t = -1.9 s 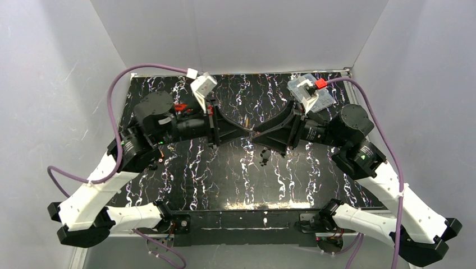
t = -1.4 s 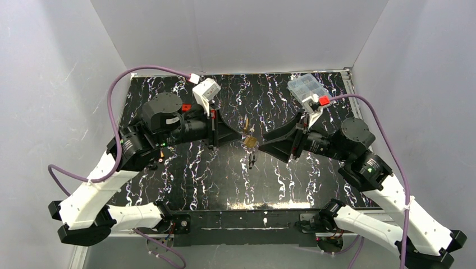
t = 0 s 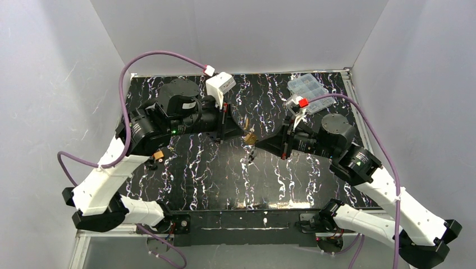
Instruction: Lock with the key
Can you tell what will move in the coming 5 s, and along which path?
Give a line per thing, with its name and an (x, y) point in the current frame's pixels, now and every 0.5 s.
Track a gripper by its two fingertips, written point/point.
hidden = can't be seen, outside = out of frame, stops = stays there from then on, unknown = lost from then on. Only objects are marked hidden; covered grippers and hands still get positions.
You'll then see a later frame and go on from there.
small brass padlock: (250, 138) (238, 130) (240, 159) (247, 169) (249, 173) stops
black-headed key bunch: (251, 154) (262, 159) (261, 171) (258, 173) (262, 173) (265, 174) stops
large brass padlock: (158, 155) (158, 155) hidden hidden hidden hidden (158, 155) (159, 154) (161, 154) (163, 154) (168, 152)
robot's left gripper: (243, 130)/(243, 130) (232, 123)/(232, 123) (239, 157)/(239, 157) (248, 165)/(248, 165) (236, 163)/(250, 164) (193, 143)/(214, 138) (147, 159)/(161, 145) (152, 154)/(164, 143) (156, 156)/(166, 146) (159, 157)/(169, 150) (163, 158)/(169, 154)
robot's right gripper: (256, 142)/(256, 142) (263, 151)/(263, 151) (263, 166)/(263, 166) (259, 169)/(259, 169) (253, 166)/(259, 166) (247, 161)/(260, 160) (246, 159)/(258, 157) (244, 156)/(256, 155) stops

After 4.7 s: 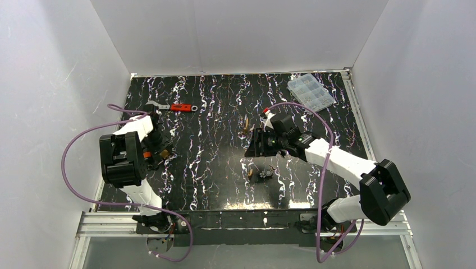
large brass padlock: (164, 154) (176, 145) (206, 141) hidden hidden (237, 123) (245, 129) (251, 134) stops
robot's left gripper: (163, 158)/(169, 154) (176, 149)/(181, 143) (212, 144)/(216, 138) (225, 138)/(229, 132) (230, 134)/(233, 127) (227, 138)/(235, 125) (218, 129)/(228, 129) (237, 131)/(240, 133) (241, 132)/(242, 132) stops
robot's right gripper: (245, 154)/(255, 154) (241, 151)/(251, 149) (224, 144)/(234, 139) (224, 135)/(233, 132) (225, 131)/(231, 129) (232, 128)/(233, 128) (247, 134)/(248, 133) (252, 142)/(252, 142) (253, 138)/(253, 138) (254, 136)/(254, 136) (255, 135)/(255, 134)

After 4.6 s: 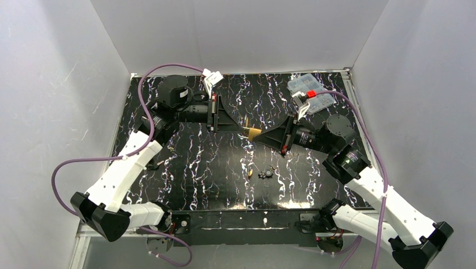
large brass padlock: (253, 134) (254, 132) (254, 131) (252, 131) (250, 131) (246, 134) (243, 136) (240, 139) (239, 139) (237, 138) (235, 136)
robot's left gripper: (242, 130)/(243, 131) (243, 130)/(243, 130) (242, 130)/(243, 130) (240, 130)/(240, 130) (239, 132)/(239, 132) (239, 135)/(239, 135) (236, 133)/(236, 133) stops
robot's right gripper: (254, 136)/(254, 136) (255, 135)/(255, 134) (255, 133)/(255, 133) (252, 134)/(252, 133) (250, 135)/(250, 134) (246, 137)/(246, 137) (242, 141)/(242, 140) (241, 144)/(241, 144) (240, 146)/(241, 146) (239, 147)/(240, 146) (236, 144)/(237, 144)

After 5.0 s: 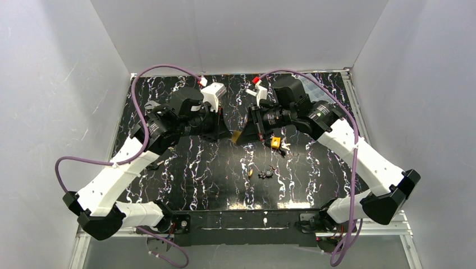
large brass padlock: (235, 137) (230, 130) (231, 121) (237, 120) (238, 119) (237, 120) (218, 124) (219, 143) (219, 153) stops
robot's left gripper: (234, 135)/(234, 135) (225, 128)/(225, 128) (226, 119)/(226, 119) (231, 119)/(231, 119) (231, 118)/(231, 118) (225, 116)/(225, 116) (213, 129)/(213, 129) (216, 148)/(216, 148) (215, 151)/(219, 150) (189, 142)/(207, 137) (142, 161)/(156, 146)
robot's right gripper: (235, 143)/(236, 143) (230, 135)/(233, 133) (245, 126)/(246, 123) (247, 121)/(247, 119) (247, 123)/(246, 122) (250, 123)/(250, 123) (244, 135)/(244, 135) (231, 150)/(231, 150) (227, 154)/(227, 154) (222, 152)/(231, 152) (221, 144)/(231, 142)

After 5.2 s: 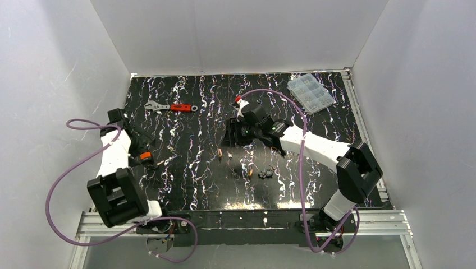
orange padlock: (147, 155) (147, 155) (147, 155) (149, 153) (157, 148) (179, 137) (206, 127) (222, 121) (226, 119) (244, 124) (253, 133)
orange padlock's keys: (153, 165) (153, 165) (153, 165) (157, 162) (165, 156) (190, 146) hidden hidden hidden (268, 143) (268, 148)
robot's left gripper: (141, 162)/(154, 147) (137, 163)/(152, 151) (140, 160)/(152, 151) (148, 157)/(157, 152) (159, 154)/(165, 149) (183, 134)/(188, 128) (218, 128)/(222, 121) (227, 120)/(231, 113) (230, 123)/(237, 112) (223, 128)/(234, 132) (230, 140)/(233, 150)
robot's right gripper: (222, 144)/(232, 142) (231, 142)/(240, 141) (230, 139)/(239, 137) (231, 140)/(240, 138) (231, 140)/(240, 138) (224, 137)/(234, 134) (219, 127)/(232, 122) (225, 122)/(234, 119) (231, 120)/(236, 119) (256, 129)/(259, 127) (256, 146)/(256, 145)

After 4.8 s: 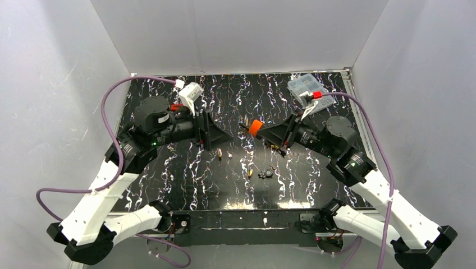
orange padlock: (254, 128) (252, 139) (250, 145) (249, 143) (250, 141) (247, 138) (248, 132) (248, 131) (249, 133) stops
orange padlock's keys: (268, 143) (269, 153) (270, 158) (269, 156) (269, 154) (266, 152) hidden hidden (269, 151) stops
robot's left gripper: (223, 130)/(232, 138) (231, 142)/(233, 151) (234, 144)/(234, 149) (234, 147)/(234, 149) (235, 147)/(235, 147) (234, 134)/(234, 134) (234, 129)/(234, 129) (234, 126)/(234, 126) (232, 129)/(232, 130) (232, 133)/(233, 134) (233, 134)/(233, 134)
robot's right gripper: (258, 131)/(260, 129) (257, 147)/(257, 145) (257, 145)/(257, 144) (255, 143)/(255, 141) (256, 141)/(256, 140) (258, 137)/(261, 128) (256, 135)/(255, 124) (252, 135)/(251, 129) (255, 137)/(254, 132) stops

